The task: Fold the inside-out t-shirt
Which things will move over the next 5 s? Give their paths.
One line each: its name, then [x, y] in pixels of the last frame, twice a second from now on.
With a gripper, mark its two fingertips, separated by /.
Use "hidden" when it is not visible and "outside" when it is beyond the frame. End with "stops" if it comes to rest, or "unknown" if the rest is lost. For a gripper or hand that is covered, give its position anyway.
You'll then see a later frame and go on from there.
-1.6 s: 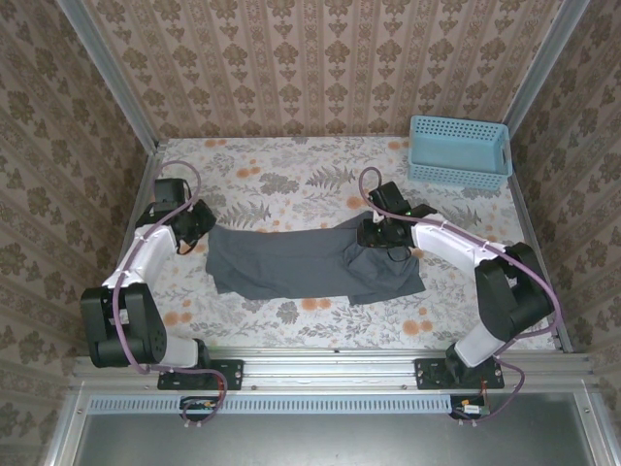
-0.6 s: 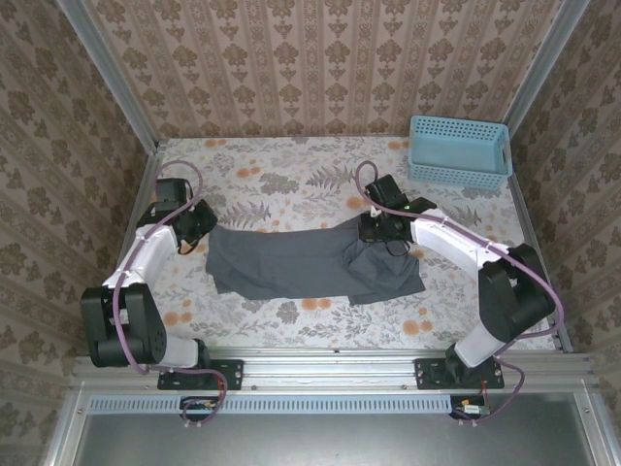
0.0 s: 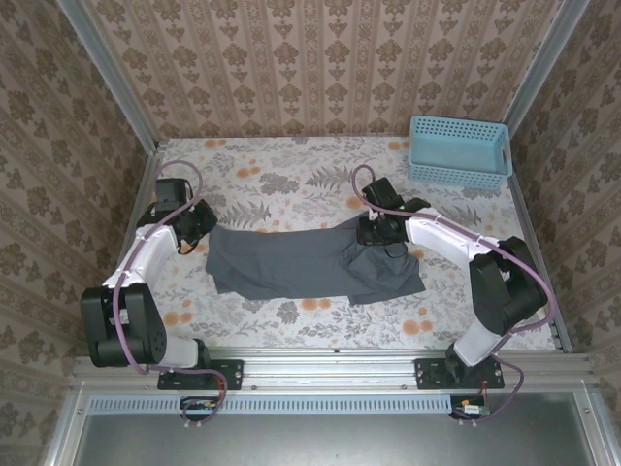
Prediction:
gray t-shirt: [316, 262] [316, 256] [316, 250] [317, 248] [318, 252] [320, 256] [320, 256] [320, 256] [320, 256] [316, 254] [313, 254]
robot's left gripper: [212, 222]/[212, 221] [212, 221]/[212, 221] [208, 220]/[209, 220] [196, 204]/[196, 204] [214, 209]/[214, 209] [214, 219]/[224, 211] [210, 233]/[222, 223] [215, 233]/[224, 224] [219, 226]/[220, 225] [206, 219]/[206, 219] [199, 229]/[199, 229]
robot's right gripper: [362, 236]/[371, 236] [362, 238]/[364, 238] [373, 219]/[374, 219] [397, 212]/[398, 212] [383, 223]/[384, 223] [384, 214]/[385, 214] [388, 211]/[388, 211] [388, 213]/[389, 213] [388, 212]/[388, 212] [377, 220]/[378, 220] [336, 269]/[343, 267]

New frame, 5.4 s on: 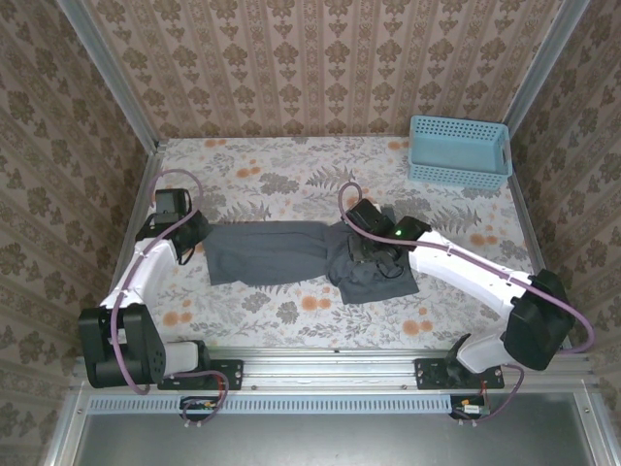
gray t-shirt: [314, 255] [314, 255] [312, 250] [309, 233] [313, 222] [319, 235] [304, 171] [295, 114] [304, 187] [315, 220] [321, 230]
robot's left gripper: [199, 229]/[199, 229] [200, 230]/[200, 230] [199, 230]/[200, 229] [159, 181]/[159, 181] [102, 170]/[102, 170] [158, 163]/[159, 162] [159, 91]/[159, 90] [124, 82]/[124, 82] [198, 222]/[198, 222] [207, 274]/[208, 274] [205, 298]/[205, 298]
robot's right gripper: [356, 247]/[368, 245] [355, 257]/[365, 256] [367, 258]/[368, 258] [455, 163]/[456, 163] [560, 126]/[561, 126] [460, 112]/[462, 112] [440, 26]/[441, 26] [455, 14]/[456, 14] [432, 211]/[433, 211] [448, 271]/[449, 271] [470, 299]/[470, 299]

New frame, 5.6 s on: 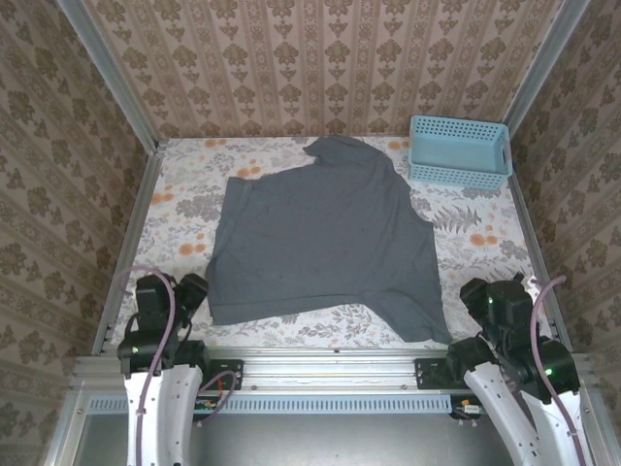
gray t-shirt: [328, 242] [328, 242] [328, 242] [328, 242] [328, 246] [331, 255] [333, 261] [333, 262] [334, 267] stops
robot's left gripper: [189, 297]/[199, 282] [228, 196]/[253, 185] [235, 172]/[257, 169] [238, 181]/[253, 180] [232, 188]/[236, 188] [216, 177]/[217, 177] [221, 197]/[221, 197] [228, 220]/[228, 220] [219, 227]/[219, 226] stops
robot's right gripper: [472, 284]/[485, 299] [384, 208]/[406, 214] [342, 182]/[361, 185] [357, 194]/[375, 199] [373, 209]/[388, 215] [385, 235]/[398, 244] [386, 235]/[404, 242] [358, 171]/[375, 174] [366, 199]/[381, 201] [370, 190]/[386, 193] [372, 180]/[387, 183]

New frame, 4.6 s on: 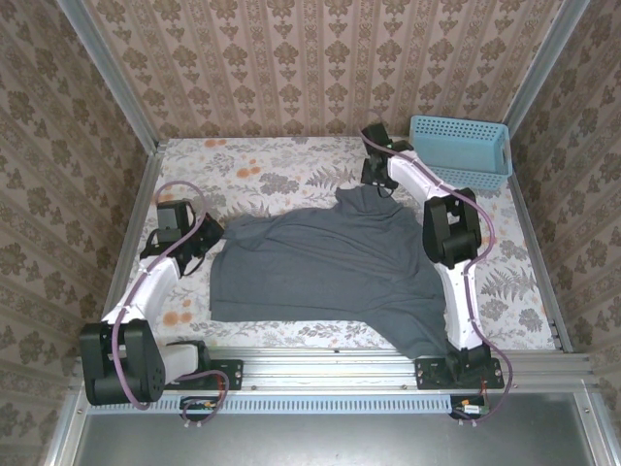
gray t-shirt: [334, 268] [334, 268] [330, 258] [326, 249] [325, 244] [326, 248] [327, 252] [328, 253] [328, 251] [327, 246] [326, 240]
robot's left gripper: [219, 228]/[219, 228] [221, 227]/[221, 227] [220, 214]/[220, 214] [199, 195]/[199, 195] [194, 172]/[194, 172] [203, 210]/[210, 202] [212, 201]/[228, 193] [214, 200]/[226, 196] [218, 200]/[229, 196] [224, 197]/[225, 196] [203, 158]/[203, 158]
robot's right gripper: [371, 179]/[387, 182] [371, 180]/[386, 182] [380, 184]/[381, 184] [406, 128]/[407, 128] [414, 101]/[415, 101] [397, 130]/[397, 130] [404, 148]/[405, 148] [405, 147]/[405, 147] [407, 146]/[408, 147] [415, 144]/[415, 145] [436, 122]/[437, 122]

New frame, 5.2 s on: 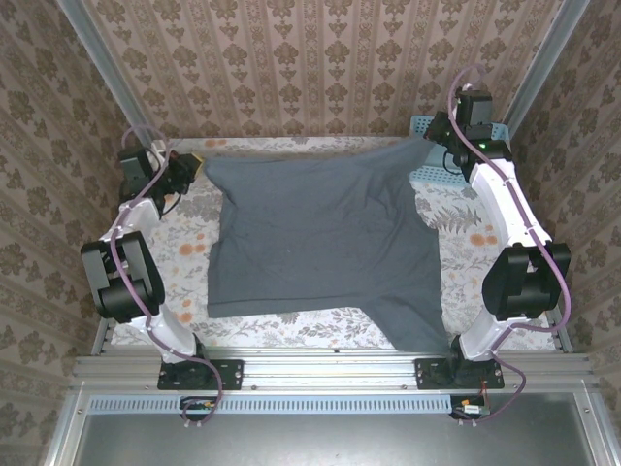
gray t-shirt: [326, 238] [325, 238] [320, 229] [321, 226] [322, 224] [317, 222] [309, 224] [311, 229] [311, 237] [311, 244] [312, 245]
robot's left gripper: [202, 160]/[202, 160] [199, 166]/[199, 166] [174, 158]/[174, 157] [169, 156]/[170, 155] [197, 159]/[197, 159] [199, 159]/[199, 159] [190, 156]/[190, 156] [191, 174]/[191, 174] [187, 185]/[188, 185] [188, 204]/[188, 204] [193, 232]/[194, 230]
robot's right gripper: [439, 122]/[440, 122] [438, 127]/[438, 128] [482, 103]/[483, 104] [474, 104]/[475, 104] [429, 103]/[429, 103] [386, 80]/[387, 80] [376, 104]/[377, 104] [379, 116]/[380, 116] [391, 141]/[392, 141] [402, 170]/[402, 170] [409, 200]/[412, 202]

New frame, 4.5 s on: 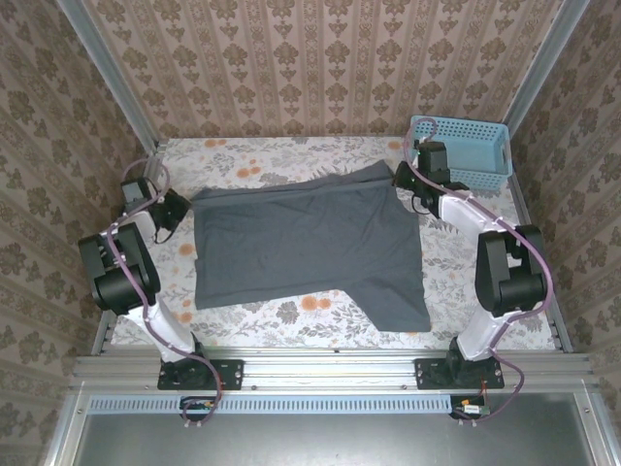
robot's left gripper: [188, 205]/[188, 205] [193, 232]/[194, 230] [196, 187]/[205, 177] [221, 204]/[230, 196] [188, 209]/[198, 201] [212, 178]/[231, 175] [209, 194]/[223, 194] [203, 198]/[204, 198] [190, 185]/[190, 185] [195, 220]/[210, 208] [199, 272]/[217, 258]
robot's right gripper: [402, 170]/[402, 170] [409, 201]/[412, 202] [378, 154]/[395, 160] [357, 170]/[371, 176] [374, 179]/[385, 186] [376, 183]/[388, 190] [379, 185]/[390, 191] [386, 187]/[394, 192] [387, 188]/[395, 193] [379, 188]/[395, 194] [383, 230]/[401, 235]

